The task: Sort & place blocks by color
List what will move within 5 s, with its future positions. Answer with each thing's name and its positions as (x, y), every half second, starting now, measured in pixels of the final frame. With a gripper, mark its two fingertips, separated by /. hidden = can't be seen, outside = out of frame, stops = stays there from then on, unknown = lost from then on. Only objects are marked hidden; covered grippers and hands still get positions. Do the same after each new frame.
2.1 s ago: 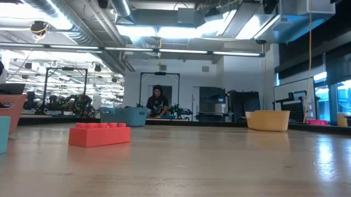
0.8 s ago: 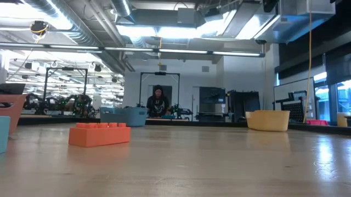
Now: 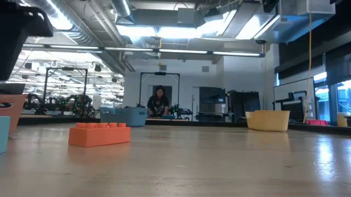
robot's left gripper: (0, 82)/outside (12, 100)/outside (9, 122)/outside (8, 138)/outside outside outside (11, 85)/outside (136, 16)/(135, 8) outside outside outside

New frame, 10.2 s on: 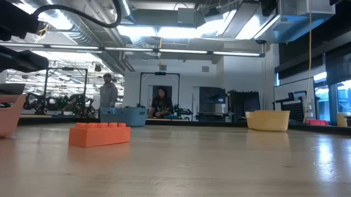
robot's left gripper: outside outside outside (63, 10)/outside outside outside outside outside stops

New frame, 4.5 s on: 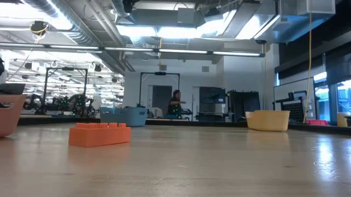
robot's right gripper: outside outside outside outside outside outside outside (273, 14)/(272, 29) outside outside outside

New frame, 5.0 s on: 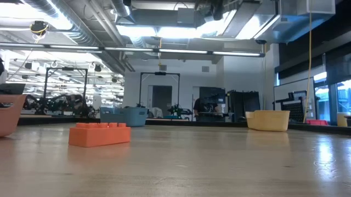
robot's right gripper: outside outside outside outside outside outside outside/(223, 12) outside outside stops

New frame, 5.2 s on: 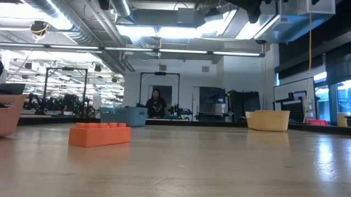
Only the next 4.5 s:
robot's left gripper: outside (121, 1)/outside outside outside outside outside outside outside (82, 26)/(72, 4) outside
robot's right gripper: outside outside outside/(226, 4) outside/(227, 9) stops

